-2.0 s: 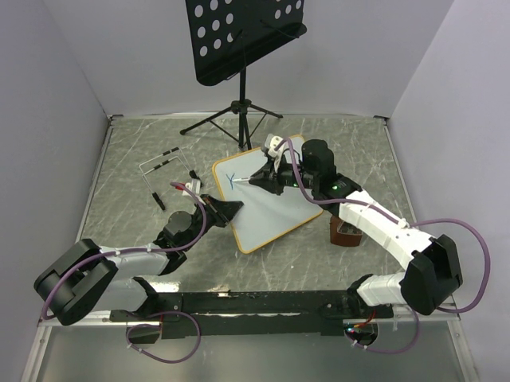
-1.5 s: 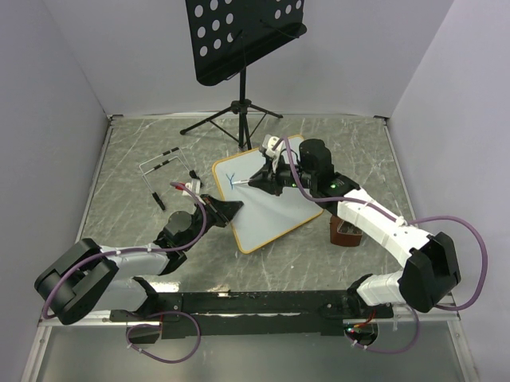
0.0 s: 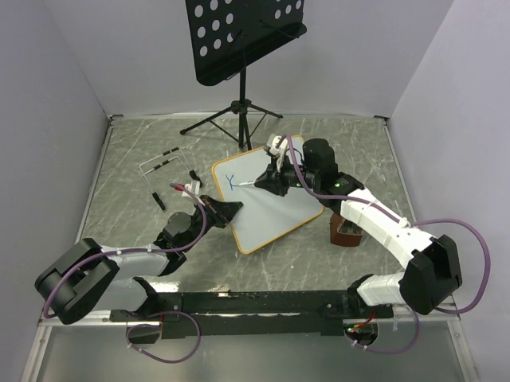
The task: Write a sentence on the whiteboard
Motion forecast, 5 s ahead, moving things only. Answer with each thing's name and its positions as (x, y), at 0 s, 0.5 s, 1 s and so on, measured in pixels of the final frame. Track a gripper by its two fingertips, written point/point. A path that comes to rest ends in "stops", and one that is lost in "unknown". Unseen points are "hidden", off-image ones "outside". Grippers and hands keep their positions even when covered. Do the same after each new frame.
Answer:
white marker pen: (252, 183) (253, 180) (252, 175) (251, 178) (253, 181) (257, 180) (260, 177) stops
robot's right gripper: (255, 183)/(256, 180) (257, 179)/(259, 176) (256, 175)/(257, 173) (254, 179)/(255, 176) (256, 182)/(257, 179) (261, 179)/(263, 177) (264, 176)/(265, 174) (264, 173)/(265, 171) (262, 169)/(264, 167) (261, 172)/(262, 170) (262, 176)/(263, 174)

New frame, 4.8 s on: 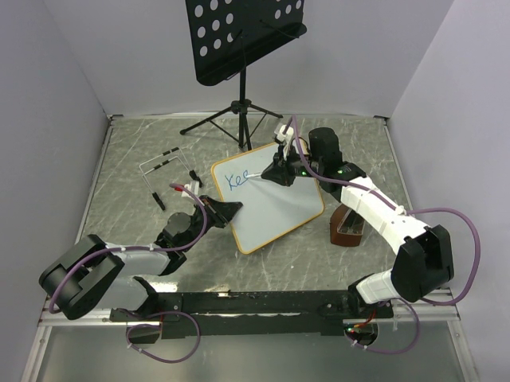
white marker pen: (259, 175) (262, 175) (264, 175) (267, 175) (273, 175) (272, 176) (270, 176) (268, 172) (267, 169) (266, 169) (270, 184)
robot's right gripper: (261, 175)/(263, 173) (263, 178)/(265, 175) (266, 178)/(267, 175) (271, 174)/(272, 171) (276, 175)/(278, 172) (275, 176)/(276, 174) (274, 176)/(275, 173) (272, 170)/(273, 168) (270, 168)/(272, 166) (269, 169)/(271, 167) (272, 182)/(273, 180)

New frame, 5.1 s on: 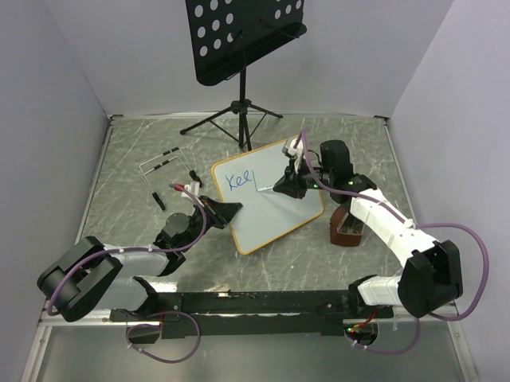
white marker pen: (271, 188) (268, 174) (266, 168) (267, 165) (268, 167) (266, 174) (273, 171) (282, 170) stops
robot's right gripper: (273, 188)/(274, 185) (271, 175)/(273, 173) (269, 170)/(270, 167) (271, 164)/(272, 162) (273, 165)/(274, 162) (271, 174)/(272, 172) (272, 173)/(274, 171) (287, 169)/(289, 167) stops

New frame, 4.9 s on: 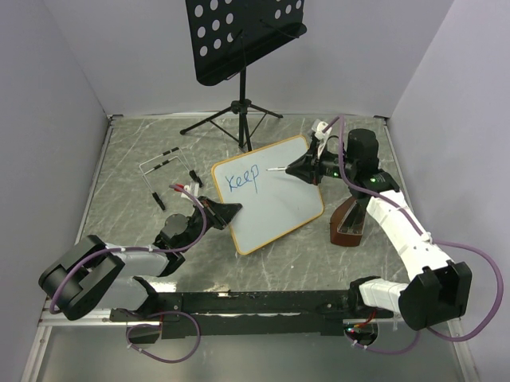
robot's right gripper: (286, 169)/(288, 167) (287, 167)/(288, 164) (286, 165)/(287, 163) (285, 164)/(287, 162) (284, 165)/(286, 163) (282, 166)/(283, 164) (280, 171)/(282, 168) (283, 173)/(284, 171) (287, 160)/(289, 158) stops

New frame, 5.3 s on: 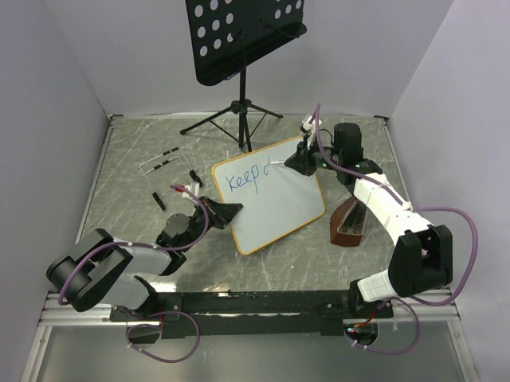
white marker pen: (282, 162) (284, 172) (284, 170) (283, 164) (285, 164) (285, 166) (286, 170) (289, 170) stops
robot's right gripper: (285, 163)/(287, 161) (287, 172)/(289, 170) (287, 170)/(288, 168) (286, 164)/(288, 162) (288, 163)/(290, 161) (289, 167)/(291, 166) (290, 170)/(292, 168) (296, 165)/(298, 163) (296, 169)/(297, 167) stops

